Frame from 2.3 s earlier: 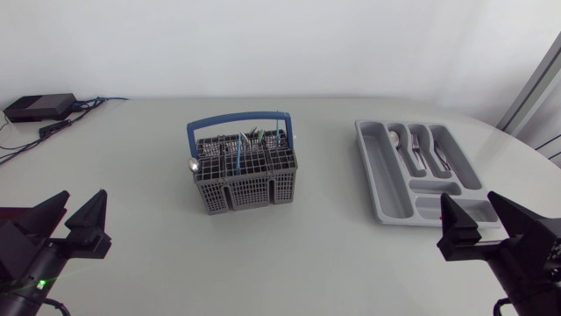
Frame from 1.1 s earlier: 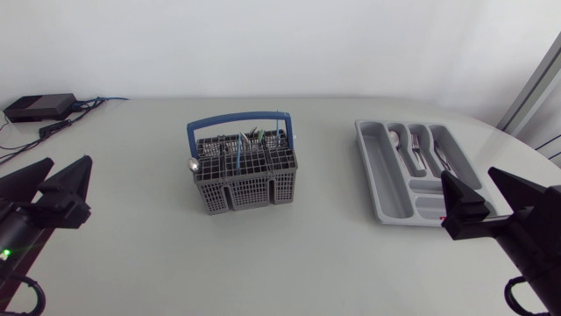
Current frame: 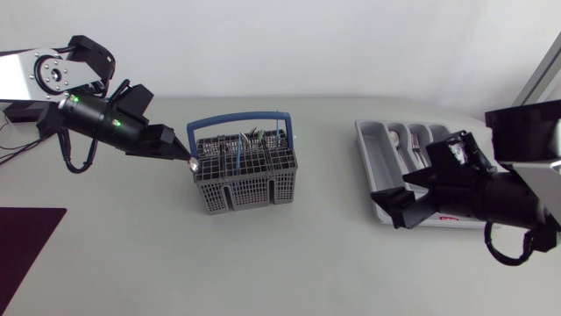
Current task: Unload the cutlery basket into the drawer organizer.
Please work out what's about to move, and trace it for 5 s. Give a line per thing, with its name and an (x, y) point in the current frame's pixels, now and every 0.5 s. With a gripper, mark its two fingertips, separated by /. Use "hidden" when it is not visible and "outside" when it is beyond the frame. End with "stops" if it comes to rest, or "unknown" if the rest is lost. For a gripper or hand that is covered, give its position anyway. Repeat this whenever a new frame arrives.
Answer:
small metal spoon: (201, 180) (201, 180) (201, 180) (197, 172) (188, 154) (181, 125) (282, 196) (295, 209) (302, 218) (297, 221) (308, 228)
robot's left gripper: (175, 163)/(195, 164) (189, 167)/(198, 166) (199, 171)/(203, 170) (194, 160)/(197, 160) (184, 141)/(187, 140) (172, 115)/(174, 115) (273, 207)/(273, 214) (292, 227)/(291, 232) (293, 220)/(292, 225) (291, 222)/(290, 227) (292, 149)/(294, 158)
robot's right gripper: (369, 198)/(403, 180) (351, 204)/(383, 184) (351, 203)/(383, 183) (350, 201)/(382, 182) (327, 215)/(357, 187) (318, 224)/(346, 190) (309, 255)/(327, 204) (302, 260)/(311, 209) (301, 242)/(304, 223) (298, 237)/(299, 234) (304, 248)/(304, 248)

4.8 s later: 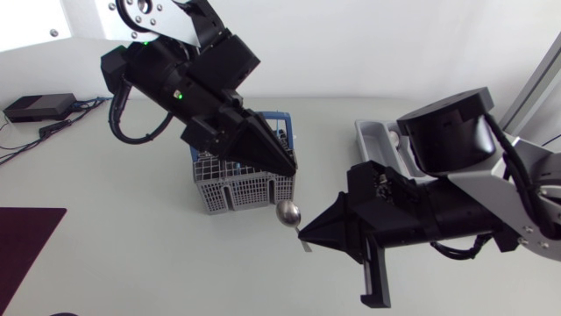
small metal spoon: (294, 224) (329, 234) (400, 216) (439, 212) stops
blue straw: (238, 164) (238, 164) (238, 164) (238, 164) (238, 164) (238, 164) (238, 164) (238, 163) (238, 162) (236, 153) (226, 113)
robot's left gripper: (294, 178)/(293, 188) (262, 108)/(270, 115) (238, 133)/(252, 145) (231, 142)/(245, 154) (226, 141)/(243, 155) (228, 143)/(245, 157) (228, 152)/(246, 168) (230, 146)/(249, 160) (237, 155)/(244, 160) (235, 151)/(239, 154) (222, 111)/(226, 114)
robot's right gripper: (298, 239)/(299, 239) (329, 254)/(329, 254) (398, 225)/(398, 225) (440, 216)/(440, 216) (451, 204)/(451, 204) (451, 215)/(456, 193) (411, 212)/(425, 179) (371, 213)/(388, 179) (357, 217)/(374, 182) (350, 219)/(367, 183) (338, 212)/(358, 173)

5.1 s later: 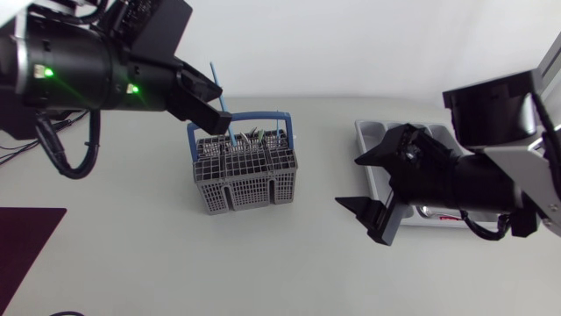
blue straw: (224, 105) (280, 150) (295, 158) (297, 161) (301, 164) (321, 168) (376, 162) (384, 160) (387, 173) (387, 179) (387, 179)
robot's left gripper: (220, 100)/(225, 104) (273, 139)/(276, 141) (288, 145)/(291, 147) (290, 148)/(294, 150) (293, 150)/(296, 152) (263, 113)/(289, 117) (223, 110)/(254, 121) (205, 140)/(235, 163) (191, 155)/(221, 182) (191, 181)/(218, 207) (188, 196)/(213, 219)
robot's right gripper: (335, 204)/(357, 164) (319, 195)/(338, 155) (304, 198)/(317, 171) (298, 186)/(304, 175) (295, 188)/(296, 186) (322, 191)/(322, 190) (373, 175)/(374, 174) (383, 171)/(384, 171) (378, 172)/(394, 171) (330, 143)/(351, 140) (295, 122)/(316, 122)

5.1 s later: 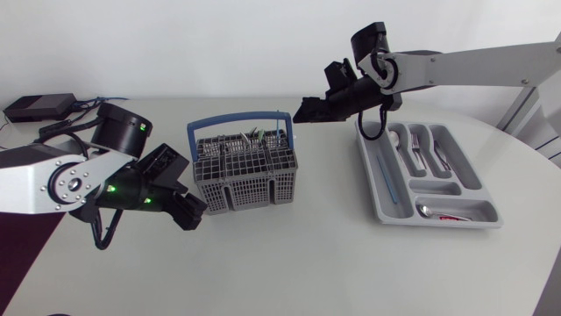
blue straw: (278, 141) (277, 143) (280, 159) (279, 173) (279, 187) (283, 200) (288, 208) (288, 208) (278, 209) (271, 210) (271, 210)
grey cutlery basket with blue handle: (245, 169) (243, 170) (233, 175) (235, 183) (237, 191) (245, 196) (256, 196) (256, 196) (253, 190) stops
green plastic spoon: (259, 149) (259, 150) (258, 161) (260, 172) (262, 183) (267, 192) (273, 195) (273, 195) (270, 195) stops
robot's left gripper: (187, 196)/(212, 219) (199, 207)/(206, 213) (189, 189)/(195, 193) (171, 180)/(177, 184) (186, 165)/(191, 168) (213, 155)/(217, 158) (225, 141)/(230, 144) (192, 179)/(197, 183) (229, 155)/(233, 158) (209, 153)/(214, 157) (196, 183)/(201, 188)
robot's right gripper: (292, 121)/(310, 121) (282, 132)/(284, 133) (286, 149)/(286, 149) (291, 145)/(291, 145) (285, 171)/(285, 171) (290, 196)/(290, 196) (305, 194)/(306, 194) (314, 200)/(314, 200) (293, 217)/(293, 216) (306, 201)/(308, 199) (284, 203)/(301, 185)

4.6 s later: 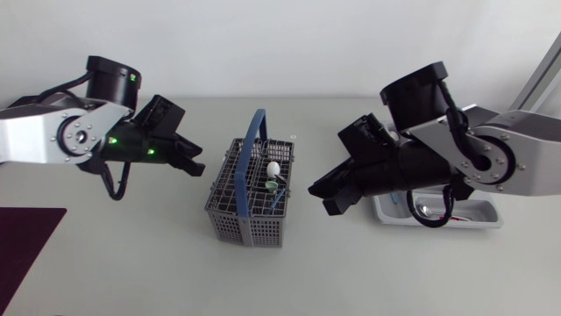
blue straw: (271, 210) (271, 210) (271, 210) (270, 210) (285, 192) (352, 174) (397, 165) (392, 166) (388, 168) (381, 171) (376, 176)
robot's left gripper: (203, 156)/(208, 160) (198, 189)/(203, 194) (197, 194)/(203, 199) (197, 194)/(202, 200) (198, 194)/(203, 199) (197, 195)/(202, 201) (196, 198)/(201, 205) (191, 200)/(196, 206) (191, 200)/(196, 207) (191, 202)/(195, 208) (207, 224)/(211, 231)
robot's right gripper: (308, 194)/(313, 190) (282, 201)/(300, 183) (275, 205)/(285, 194) (273, 201)/(274, 200) (292, 184)/(293, 184) (392, 144)/(392, 144) (417, 163)/(417, 163) (412, 157)/(412, 157) (392, 148)/(392, 148) (377, 146)/(391, 144) (316, 130)/(335, 125)

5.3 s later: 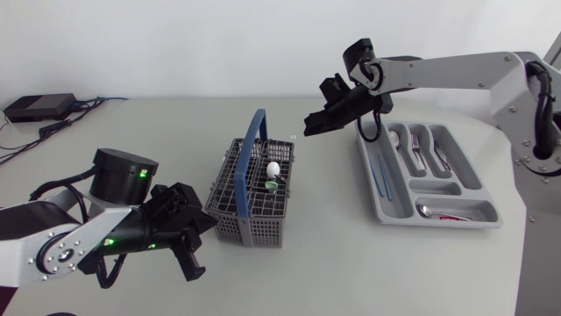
green plastic spoon: (268, 195) (265, 194) (243, 197) (233, 190) (231, 187) (231, 187) (231, 187) (231, 187) (231, 187) (225, 179) (220, 170)
robot's left gripper: (216, 229)/(219, 236) (216, 223)/(219, 230) (204, 197)/(208, 202) (210, 169)/(214, 173) (195, 171)/(199, 175) (214, 178)/(223, 178) (216, 176)/(230, 176) (222, 180)/(235, 181) (229, 180)/(235, 180) (219, 170)/(224, 170) (205, 151)/(209, 150)
robot's right gripper: (304, 135)/(311, 134) (288, 150)/(289, 150) (302, 174)/(302, 174) (303, 191)/(303, 191) (316, 181)/(329, 176) (317, 187)/(334, 180) (314, 188)/(331, 181) (315, 188)/(332, 180) (316, 191)/(333, 184) (311, 192)/(328, 183) (302, 191)/(322, 177)

